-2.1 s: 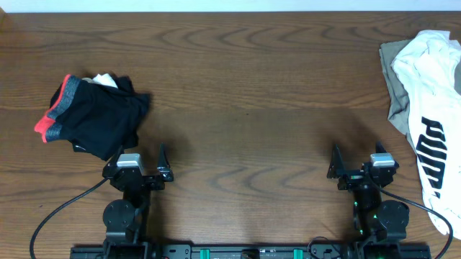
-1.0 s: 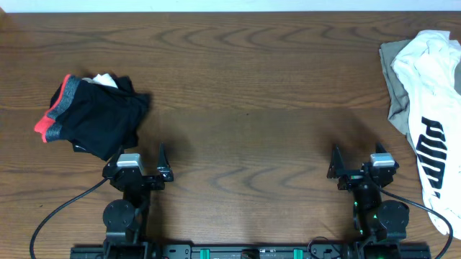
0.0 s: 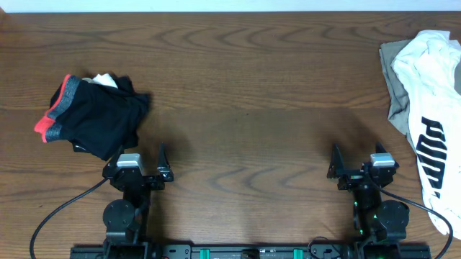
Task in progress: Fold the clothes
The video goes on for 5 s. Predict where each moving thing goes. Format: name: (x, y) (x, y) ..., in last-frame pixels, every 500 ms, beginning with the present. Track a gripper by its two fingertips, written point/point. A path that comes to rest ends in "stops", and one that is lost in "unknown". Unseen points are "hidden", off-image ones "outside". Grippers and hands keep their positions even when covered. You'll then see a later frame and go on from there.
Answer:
white printed T-shirt: (435, 119) (435, 119) (435, 119) (435, 119) (435, 119) (435, 119) (435, 119) (435, 119) (428, 102) (407, 89) (365, 100)
grey garment: (434, 115) (434, 115) (434, 115) (434, 115) (434, 115) (434, 115) (434, 115) (434, 115) (434, 115) (431, 117) (419, 123)
robot's left gripper: (124, 149)/(162, 146) (124, 149)/(161, 146) (123, 146)/(160, 142) (119, 139)/(158, 134) (116, 132)/(156, 126) (116, 132)/(156, 126) (117, 133)/(156, 125) (118, 133)/(157, 125) (118, 130)/(157, 122) stops
robot's right gripper: (334, 145)/(374, 143) (335, 144)/(374, 143) (354, 146)/(396, 153) (364, 145)/(409, 155) (411, 147)/(449, 172) (442, 185)/outside (442, 200)/(456, 226) (447, 215)/(450, 220) (428, 161)/(428, 161) (342, 119)/(342, 119) (277, 136)/(277, 136)

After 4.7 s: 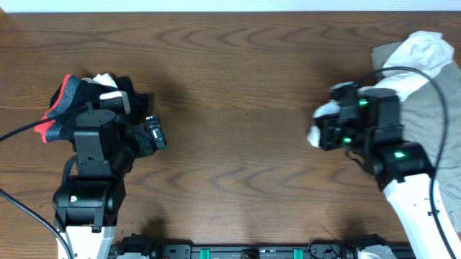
white printed T-shirt: (390, 88) (348, 108) (340, 112) (340, 112) (344, 111) (350, 111) (354, 112) (354, 112) (328, 109) (293, 100) (277, 95)
grey garment: (428, 119) (413, 126) (411, 128) (411, 128) (413, 125) (417, 121) stops
robot's left gripper: (118, 126)/(157, 119) (119, 126)/(157, 118) (121, 116)/(160, 109) (209, 99)/(243, 107) (263, 101)/(294, 117) (289, 99)/(316, 120) (286, 121)/(311, 142) (297, 140)/(302, 145) (286, 129)/(286, 130) (198, 94)/(222, 97) (218, 84)/(250, 94)
robot's right gripper: (315, 120)/(315, 120) (258, 152)/(262, 149) (347, 118)/(358, 119) (399, 142)/(402, 144) (389, 147)/(392, 149) (409, 145)/(413, 150) (409, 144)/(413, 150) (411, 150)/(411, 150) (411, 150)/(411, 150) (410, 150)/(410, 151) (425, 134)/(428, 137)

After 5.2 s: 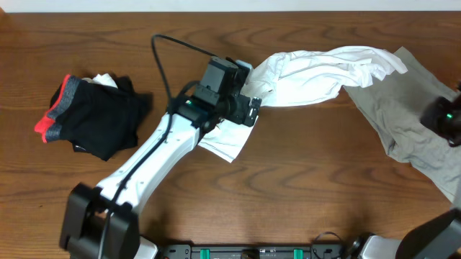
white printed T-shirt: (277, 95) (277, 95) (277, 95) (277, 95) (277, 95) (277, 95) (277, 95) (277, 95) (254, 76) (257, 76) (258, 76)
robot's left gripper: (226, 93)/(257, 105) (243, 82)/(272, 97) (259, 86)/(284, 103) (261, 78)/(283, 93) (266, 75)/(278, 83) (260, 83)/(277, 95) (267, 80)/(275, 85) (262, 76)/(263, 76) (153, 8)/(169, 7) (175, 103)/(206, 104) (174, 138)/(204, 130)
robot's right gripper: (422, 112)/(426, 114) (380, 105)/(390, 107) (381, 109)/(390, 110) (382, 109)/(389, 110) (384, 111)/(385, 111) (384, 111)/(385, 111) (385, 111)/(385, 111) (385, 112)/(385, 112) stops

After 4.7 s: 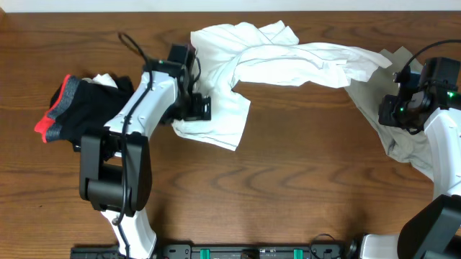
white printed T-shirt: (258, 76) (259, 77) (259, 78) (260, 87) (255, 93) (249, 97) (249, 97) (249, 97) (249, 97) (256, 94) (275, 95)
grey garment: (418, 119) (418, 119) (418, 119) (420, 118) (428, 112) (434, 114) stops
robot's left gripper: (174, 123)/(205, 121) (181, 126)/(202, 119) (198, 137)/(198, 136) (175, 125)/(175, 125) (171, 139)/(172, 139) (157, 145)/(158, 145) (155, 145)/(156, 145) (155, 145)/(156, 145) (155, 145)/(156, 145) (155, 130)/(156, 129) (126, 86)/(126, 86)
robot's right gripper: (382, 114)/(386, 114) (382, 115)/(385, 115) (382, 111)/(386, 112) (370, 122)/(373, 122) (406, 113)/(419, 118) (386, 80)/(401, 84) (323, 67)/(341, 65) (316, 76)/(327, 76) (321, 75)/(321, 75) (344, 63)/(344, 63) (457, 60)/(457, 60)

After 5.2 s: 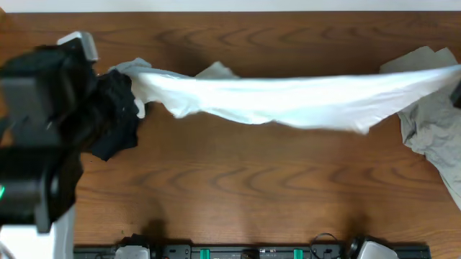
white printed T-shirt: (285, 97) (286, 78) (288, 58) (276, 47) (276, 84) (274, 100) (272, 105) (271, 99) stops
robot's left gripper: (123, 83)/(124, 83) (123, 82)/(124, 82) (159, 3)/(159, 3) (148, 39)/(148, 39) (174, 136)/(174, 136) (173, 171)/(174, 171) (177, 130)/(177, 130) (170, 112)/(176, 110) (161, 132)/(182, 123) (167, 150)/(187, 142) (190, 147)/(190, 147)
robot's right gripper: outside outside (416, 24)/(416, 24) (446, 33)/(446, 33) (409, 128)/(409, 128) (403, 157)/(403, 157) (395, 127)/(395, 127) (389, 124)/(391, 124) (385, 124)/(389, 126) (372, 129)/(377, 130) (371, 132)/(375, 133)

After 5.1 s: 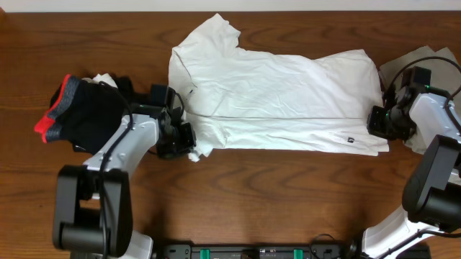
white printed T-shirt: (271, 99) (271, 99) (271, 99) (270, 104) (268, 119) (264, 139) stops
robot's left gripper: (194, 148)/(194, 148) (201, 101)/(207, 99) (193, 119)/(208, 115) (185, 130)/(200, 125) (182, 149)/(198, 144) (176, 184)/(193, 179) (160, 106)/(192, 101) (154, 82)/(181, 76) (158, 86)/(184, 83) (178, 91)/(180, 91) (173, 78)/(174, 78)
robot's right gripper: (371, 132)/(375, 133) (371, 132)/(375, 133) (371, 132)/(375, 133) (369, 128)/(375, 130) (363, 155)/(373, 158) (373, 175)/(379, 178) (391, 133)/(407, 141) (390, 132)/(407, 140) (389, 135)/(406, 142) (391, 135)/(404, 140) (384, 105)/(399, 110)

